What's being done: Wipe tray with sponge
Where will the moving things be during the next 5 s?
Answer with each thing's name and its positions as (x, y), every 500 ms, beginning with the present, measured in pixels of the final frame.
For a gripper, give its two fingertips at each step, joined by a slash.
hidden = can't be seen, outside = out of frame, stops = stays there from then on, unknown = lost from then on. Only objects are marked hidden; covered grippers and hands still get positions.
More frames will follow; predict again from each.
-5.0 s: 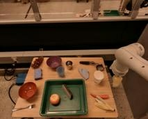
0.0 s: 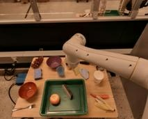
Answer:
robot's right gripper: (76, 75)/(64, 63) (72, 74)/(60, 63) (67, 73)/(54, 63) (63, 72)/(50, 63) (60, 72)/(47, 64) (57, 72)/(43, 64) (52, 72)/(38, 65) (51, 72)/(37, 66) (50, 73)/(36, 67) (49, 74)/(35, 68) (49, 75)/(35, 70)

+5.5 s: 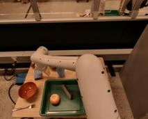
blue sponge: (38, 74) (39, 74) (39, 74) (40, 74) (40, 74) (41, 74) (41, 74) (42, 74) (42, 75) (42, 73) (41, 71)
robot's right gripper: (48, 75)/(34, 71) (47, 71)/(32, 69) (45, 71)/(30, 70) (44, 73)/(30, 73) (42, 73)/(32, 73) (39, 73)/(36, 73) (42, 73)/(40, 73) (44, 72)/(42, 72) (45, 73)/(42, 73) (44, 71)/(43, 71) (43, 69)/(42, 69)

